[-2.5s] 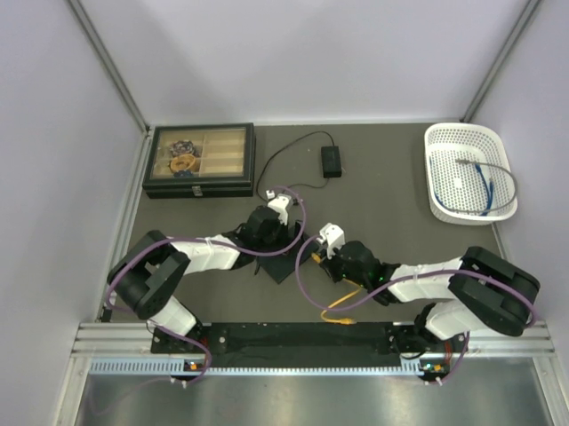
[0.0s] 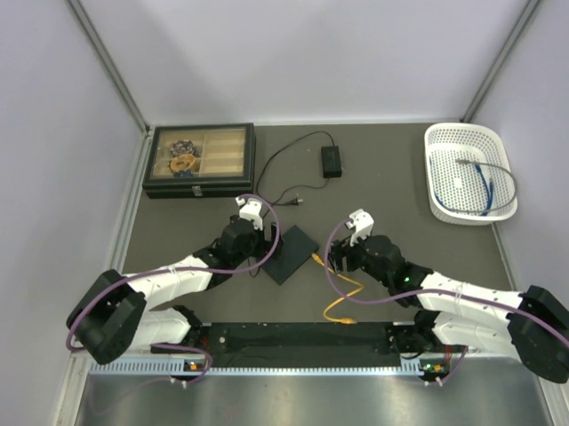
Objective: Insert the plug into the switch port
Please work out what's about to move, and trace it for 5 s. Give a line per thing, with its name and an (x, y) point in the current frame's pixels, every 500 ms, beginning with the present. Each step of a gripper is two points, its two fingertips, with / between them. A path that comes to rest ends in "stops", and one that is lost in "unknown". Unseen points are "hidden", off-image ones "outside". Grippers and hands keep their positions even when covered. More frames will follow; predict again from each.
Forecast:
blue ethernet cable: (477, 192) (477, 192) (477, 192) (477, 192) (477, 192) (477, 192) (477, 192) (477, 192) (477, 192) (473, 193) (465, 195)
robot's right gripper: (327, 252)/(346, 241) (328, 255)/(347, 244) (345, 216)/(367, 210) (402, 183)/(428, 186) (441, 167)/(465, 176) (449, 174)/(471, 183) (454, 184)/(476, 194) (462, 190)/(479, 200) (466, 187)/(482, 196) (464, 184)/(478, 191) (455, 190)/(463, 194)

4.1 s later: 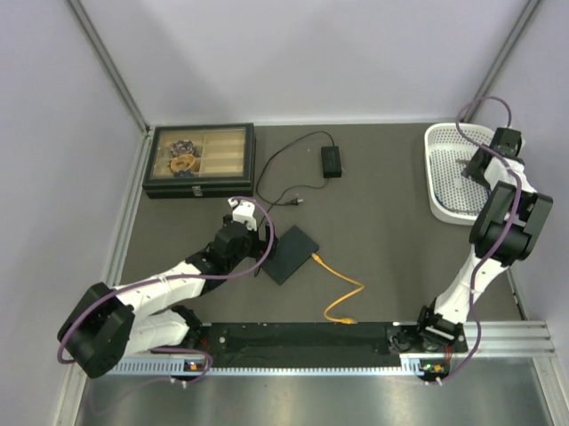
blue ethernet cable: (477, 192) (472, 193) (456, 197) (449, 199) (443, 199) stops
white perforated basket: (470, 173) (469, 173) (462, 176) (459, 178) stops
blue ethernet cable: (461, 198) (460, 198) (451, 199) stops
gray ethernet cable: (488, 188) (487, 188) (480, 190) (477, 191) stops
robot's right gripper: (469, 178)/(486, 187) (462, 187)/(475, 193) (450, 194)/(459, 198) (431, 181)/(441, 184) (421, 194)/(428, 196) (418, 197)/(425, 198) (419, 196)/(425, 196) (431, 195)/(432, 195) (422, 192)/(428, 192) (416, 200)/(423, 200) (423, 199)/(423, 199)

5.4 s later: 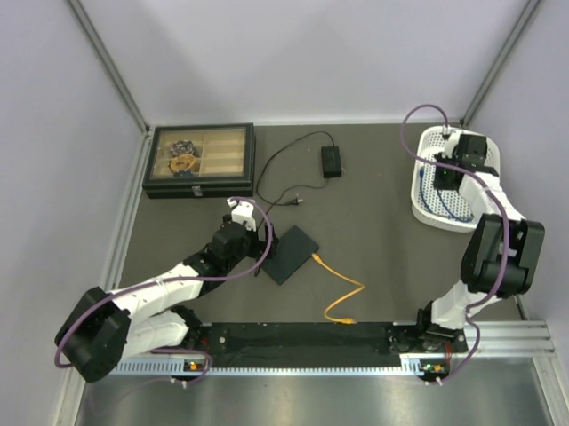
blue ethernet cable: (447, 194) (463, 144) (446, 117) (391, 120) (379, 219) (382, 268) stops
robot's right gripper: (435, 183)/(435, 183) (440, 158)/(440, 158) (468, 66)/(468, 66) (384, 119)/(384, 119) (362, 212)/(362, 212) (361, 259)/(371, 258) (361, 252)/(372, 250) (359, 250)/(370, 247) (354, 245)/(364, 242) stops

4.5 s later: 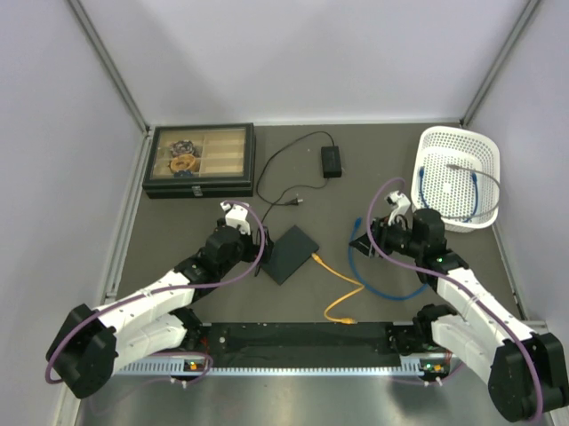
blue ethernet cable: (380, 271) (380, 271) (380, 271) (380, 271) (385, 264) (379, 258) (366, 249) (363, 248) (362, 248) (362, 250) (364, 258)
robot's left gripper: (246, 237)/(273, 243) (247, 238)/(274, 244) (248, 238)/(275, 245) (251, 235)/(277, 243) (251, 236)/(278, 244) (268, 226)/(292, 227) (290, 225)/(306, 222) (297, 221)/(307, 218) (302, 221)/(305, 219) (301, 222)/(303, 222) (301, 232)/(302, 233)
robot's right gripper: (350, 243)/(360, 239) (351, 243)/(362, 239) (361, 228)/(374, 228) (352, 231)/(363, 231) (349, 229)/(349, 229) (328, 226)/(328, 226) (314, 226)/(314, 226) (312, 228)/(312, 228) (309, 230)/(309, 230) (303, 240)/(311, 231) (308, 248)/(317, 233)

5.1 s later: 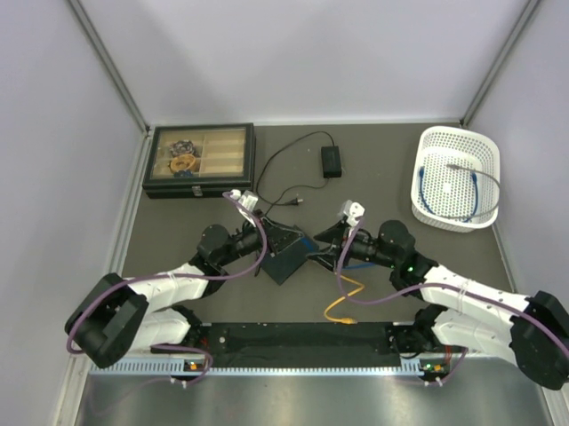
blue ethernet cable: (365, 262) (366, 269) (366, 276) (365, 277) (367, 275) (373, 276) (376, 276) (376, 277) (376, 275) (379, 270) (380, 268)
robot's left gripper: (302, 232)/(303, 233) (304, 233)/(305, 235) (305, 235)/(306, 238) (305, 237)/(305, 239) (296, 227)/(302, 239) (288, 223)/(304, 229) (302, 236)/(313, 237) (312, 237)/(315, 237) (313, 235)/(313, 235) stops
robot's right gripper: (308, 254)/(314, 238) (305, 254)/(308, 239) (304, 251)/(306, 240) (304, 245)/(304, 244) (310, 245)/(310, 245) (317, 250)/(317, 250) (319, 242)/(319, 242) (318, 245)/(318, 244) (318, 246)/(322, 241) (316, 244)/(321, 238) (318, 241)/(320, 238)

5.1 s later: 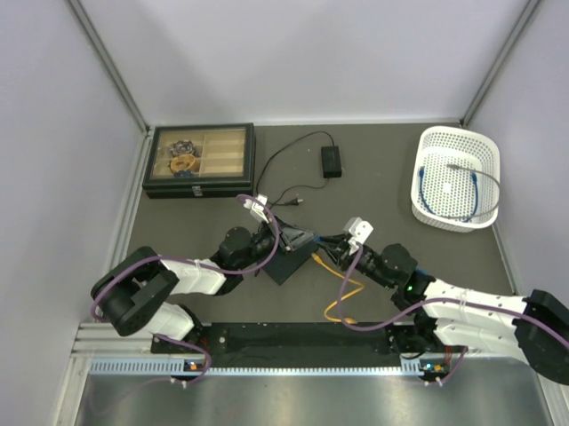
blue ethernet cable: (380, 268) (378, 269) (377, 274) (380, 282) (388, 280) (389, 284) (380, 299) stops
robot's left gripper: (316, 234)/(316, 234) (316, 235)/(316, 234) (311, 237)/(318, 235) (277, 224)/(302, 231) (265, 242)/(291, 252) (264, 243)/(290, 252) (259, 239)/(286, 245) (265, 244)/(290, 249) (268, 246)/(293, 251) stops
robot's right gripper: (318, 241)/(320, 238) (316, 242)/(318, 239) (318, 245)/(318, 245) (323, 257)/(323, 257) (327, 252)/(327, 252) (320, 253)/(320, 253) (311, 280)/(311, 280) (313, 265)/(313, 265) stops

